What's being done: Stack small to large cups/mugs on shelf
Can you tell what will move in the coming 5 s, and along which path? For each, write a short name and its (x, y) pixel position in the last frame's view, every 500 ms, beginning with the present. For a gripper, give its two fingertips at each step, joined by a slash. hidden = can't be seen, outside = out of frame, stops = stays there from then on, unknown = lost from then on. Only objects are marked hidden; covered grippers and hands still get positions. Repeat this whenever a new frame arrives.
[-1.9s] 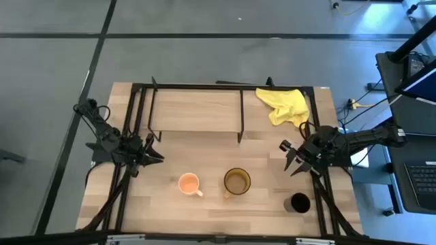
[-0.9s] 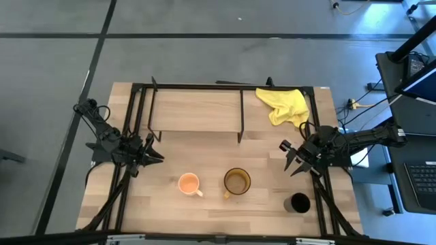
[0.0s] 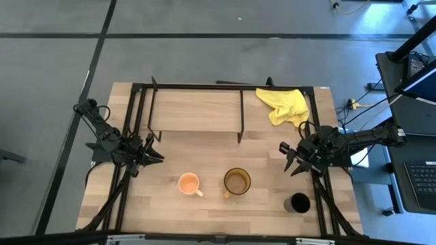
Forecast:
robot's right gripper: (291, 175)/(285, 171) (282, 163)/(277, 159) (282, 144)/(278, 142) (282, 145)/(277, 141) (281, 143)/(277, 139) (289, 129)/(285, 126) (292, 125)/(288, 122) (292, 128)/(287, 125) (289, 132)/(284, 129) (290, 135)/(285, 132) (294, 135)/(288, 131)

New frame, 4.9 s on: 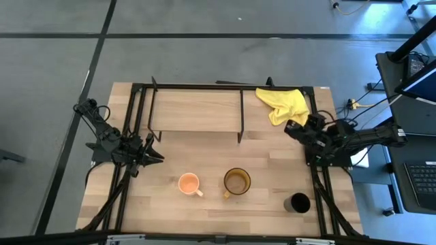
robot's right gripper: (293, 135)/(287, 132) (287, 136)/(285, 130) (303, 157)/(303, 151) (298, 169)/(297, 162) (306, 198)/(307, 191) (305, 199)/(308, 193) (305, 188)/(308, 183) (308, 197)/(311, 192) (304, 199)/(307, 194) (302, 199)/(304, 194) (301, 196)/(301, 195)

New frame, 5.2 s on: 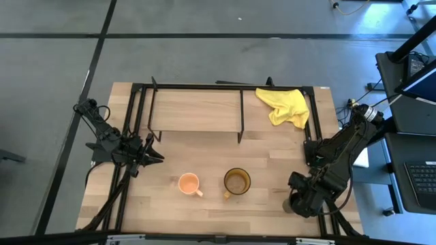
dark grey cup: (296, 203) (285, 193) (264, 168) (243, 141) (231, 116) (231, 108) stops
robot's right gripper: (301, 196)/(302, 195) (291, 188)/(291, 188) (268, 157)/(268, 157) (243, 133)/(243, 133) (237, 105)/(237, 105) (238, 101)/(238, 100) (240, 99)/(241, 99) (240, 100)/(240, 100) (239, 101)/(241, 99) (238, 96)/(240, 94) (223, 98)/(224, 95)

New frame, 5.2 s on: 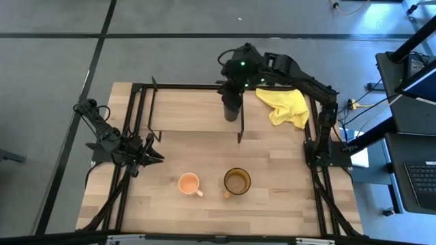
robot's right gripper: (217, 93)/(218, 90) (229, 89)/(230, 86) (252, 126)/(253, 122) (260, 162)/(260, 158) (264, 179)/(265, 176) (244, 187)/(249, 180) (243, 176)/(249, 169) (243, 174)/(249, 166) stops

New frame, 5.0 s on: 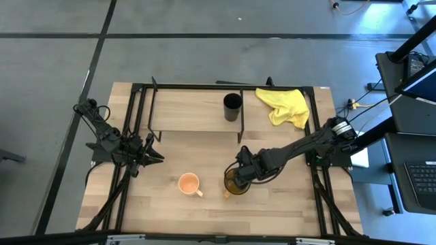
amber glass mug: (237, 182) (237, 182) (237, 181) (233, 180) (221, 171) (208, 160) (209, 165) (209, 166) (209, 167) (210, 166) (211, 164)
robot's right gripper: (242, 173)/(249, 166) (241, 175)/(248, 169) (243, 174)/(244, 172) (240, 173)/(240, 173) (225, 161)/(226, 160) (214, 153)/(215, 152) (215, 157)/(216, 156) stops

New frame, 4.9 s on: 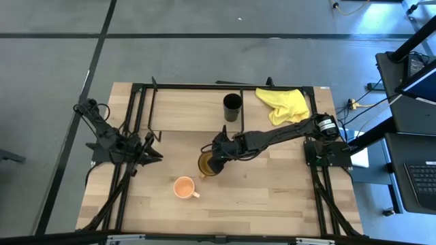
robot's left gripper: (163, 158)/(162, 160) (160, 162)/(159, 164) (160, 162)/(159, 164) (160, 162)/(159, 164) (160, 162)/(159, 164) (157, 157)/(155, 159) (151, 145)/(149, 147) (163, 155)/(162, 157) (186, 160)/(185, 163) (199, 169)/(197, 171) (204, 163)/(202, 164)
robot's right gripper: (216, 156)/(218, 154) (217, 155)/(219, 152) (218, 156)/(222, 151) (220, 153)/(224, 149) (218, 153)/(222, 149) (202, 142)/(206, 136) (199, 128)/(203, 121) (208, 118)/(214, 110) (230, 108)/(236, 101) (243, 122)/(249, 116) (254, 123)/(259, 117)

